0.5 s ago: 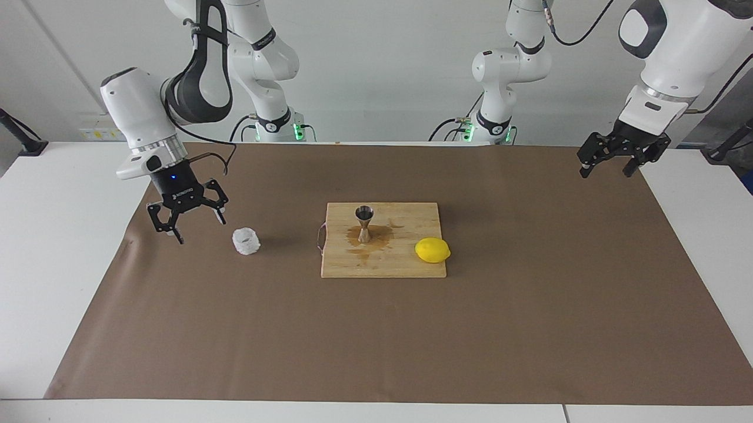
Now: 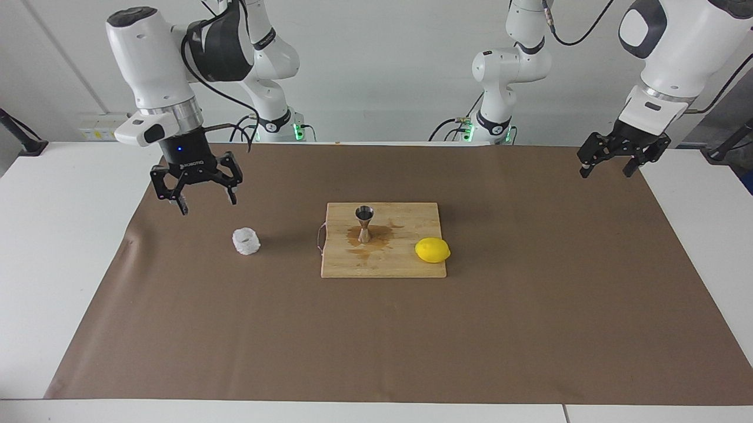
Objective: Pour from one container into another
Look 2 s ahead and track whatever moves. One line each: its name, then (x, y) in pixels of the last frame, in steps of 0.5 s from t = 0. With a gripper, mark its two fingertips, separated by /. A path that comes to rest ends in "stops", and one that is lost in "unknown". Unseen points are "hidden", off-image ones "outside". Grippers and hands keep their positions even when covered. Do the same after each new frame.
robot's right gripper: (188, 212)/(233, 203) (185, 173)/(230, 171) (193, 162)/(235, 164) stops

